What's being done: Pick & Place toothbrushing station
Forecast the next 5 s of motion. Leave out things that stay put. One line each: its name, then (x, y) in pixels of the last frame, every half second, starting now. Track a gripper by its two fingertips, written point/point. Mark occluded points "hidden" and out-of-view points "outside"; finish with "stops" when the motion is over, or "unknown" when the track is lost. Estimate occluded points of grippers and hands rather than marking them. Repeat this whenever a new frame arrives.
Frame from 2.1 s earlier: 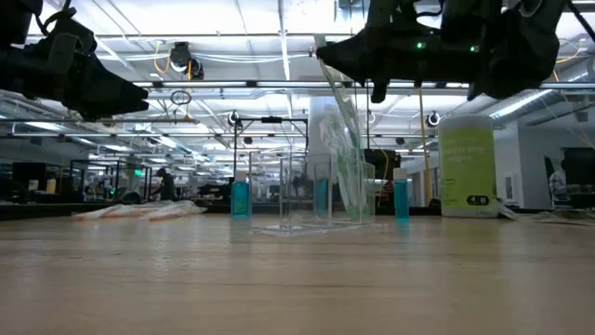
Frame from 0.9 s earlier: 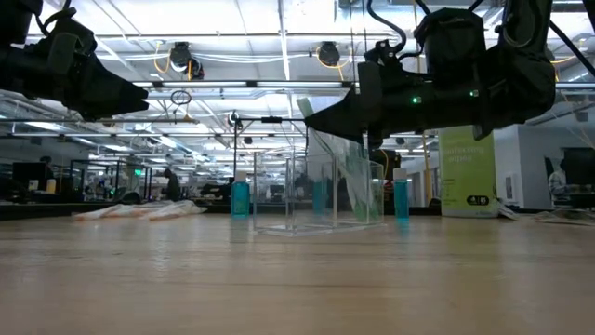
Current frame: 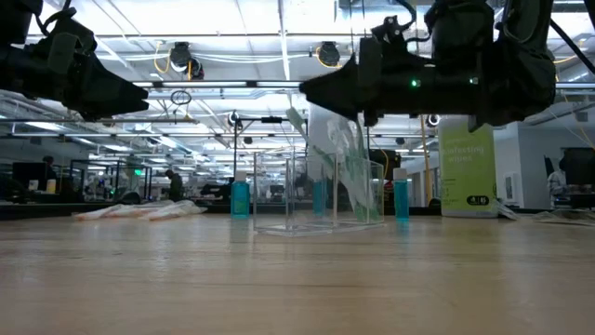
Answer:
wrapped green toothbrush: (331, 164) (331, 164) (336, 165) (342, 167) stops
small blue mouthwash bottle: (401, 195) (401, 195) (401, 195) (401, 195) (401, 195) (401, 195) (405, 197) (416, 204) (426, 211) stops
robot's right gripper: (301, 89)/(307, 96) (252, 96)/(262, 93) (288, 126)/(298, 118) (316, 101)/(325, 93) (379, 76)/(388, 70) (412, 138)/(424, 138) (402, 159)/(415, 159) (396, 162)/(408, 163) (424, 178)/(428, 176) (438, 188)/(432, 182) (446, 211)/(435, 202)

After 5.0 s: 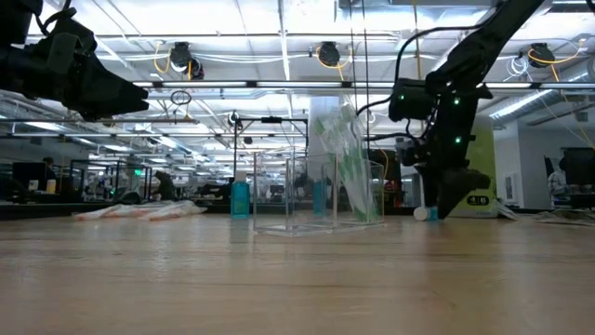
small blue mouthwash bottle: (430, 214) (437, 215) (439, 210) (417, 151) (388, 76) hidden hidden hidden hidden hidden hidden
robot's right gripper: (446, 211)/(435, 202) (452, 218)/(444, 211) (445, 212)/(442, 209) (412, 141)/(412, 142) (391, 42)/(391, 43) (353, 58)/(353, 59) (404, 79)/(404, 79) outside outside outside outside

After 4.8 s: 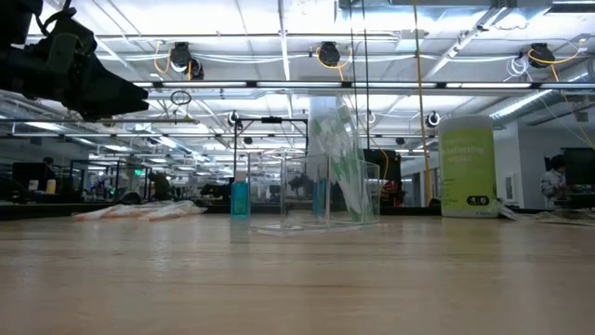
small blue mouthwash bottle: hidden hidden hidden hidden hidden hidden hidden hidden hidden (428, 59) (302, 12)
robot's left gripper: (150, 106)/(149, 95) (150, 106)/(149, 95) (150, 106)/(149, 95) (150, 106)/(149, 95) (150, 106)/(149, 95) (150, 106)/(149, 95) (150, 106)/(149, 95) (150, 106)/(149, 95) (150, 106)/(149, 95) (151, 101)/(150, 89) (153, 78)/(152, 55)
robot's right gripper: outside outside outside outside outside outside outside outside outside (410, 45)/(408, 49) outside

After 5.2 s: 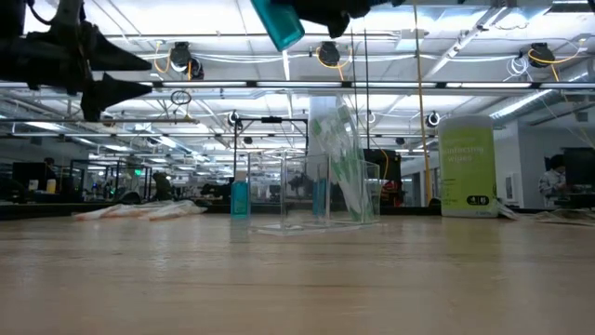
small blue mouthwash bottle: (273, 9) (277, 41) (286, 52) (286, 45) (286, 41) (285, 32) (291, 66) (321, 129) (336, 165) (341, 183) (342, 185)
robot's left gripper: (154, 90)/(153, 68) (200, 84)/(197, 66) (276, 26)/(272, 14) (281, 25)/(277, 13) (284, 18)/(282, 10) (282, 8)/(281, 1) (291, 52)/(293, 46) (328, 113)/(332, 109) (332, 145)/(335, 142) (337, 158)/(341, 155) (330, 160)/(344, 155)
robot's right gripper: (275, 0)/(274, 7) (281, 41)/(281, 47) (288, 46)/(287, 51) (288, 41)/(287, 47) (288, 40)/(287, 46) (294, 60)/(291, 69) (340, 22)/(337, 32) outside/(349, 10) (354, 6)/(350, 16) stops

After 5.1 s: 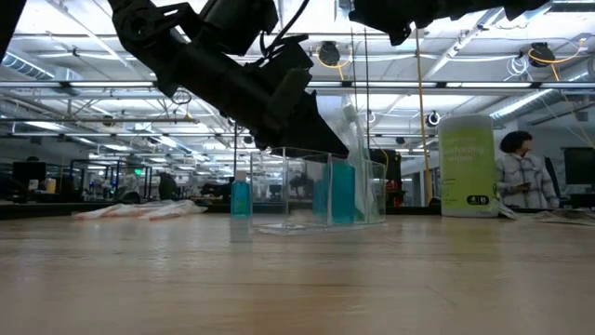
robot's left gripper: (331, 158)/(347, 151) (335, 100)/(353, 76) (263, 63)/(282, 53) (239, 118)/(260, 119) (239, 126)/(259, 128) (246, 121)/(265, 120) stops
robot's right gripper: (353, 4)/(350, 13) (353, 5)/(350, 14) (355, 28)/(353, 34) (352, 49)/(353, 52) (358, 114)/(363, 116) (339, 173)/(347, 174) (323, 169)/(330, 172) (320, 167)/(327, 170) (318, 172)/(325, 174) stops

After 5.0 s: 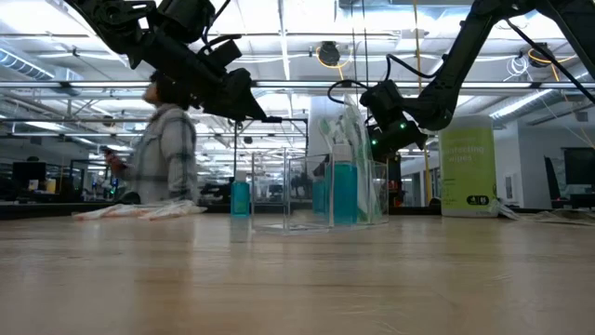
small blue mouthwash bottle: (320, 195) (320, 193) (314, 156) (307, 107) (309, 74) (316, 90) (315, 125) (320, 148) (328, 160) (329, 163) (330, 167)
robot's right gripper: (319, 172)/(322, 173) (319, 172)/(321, 173) (315, 139)/(318, 140) (310, 77)/(311, 80) (310, 39)/(307, 44) (320, 59)/(317, 64) (314, 98)/(312, 101) (315, 108)/(313, 111) (324, 122)/(322, 125) (324, 126)/(322, 128) (327, 130)/(324, 133)

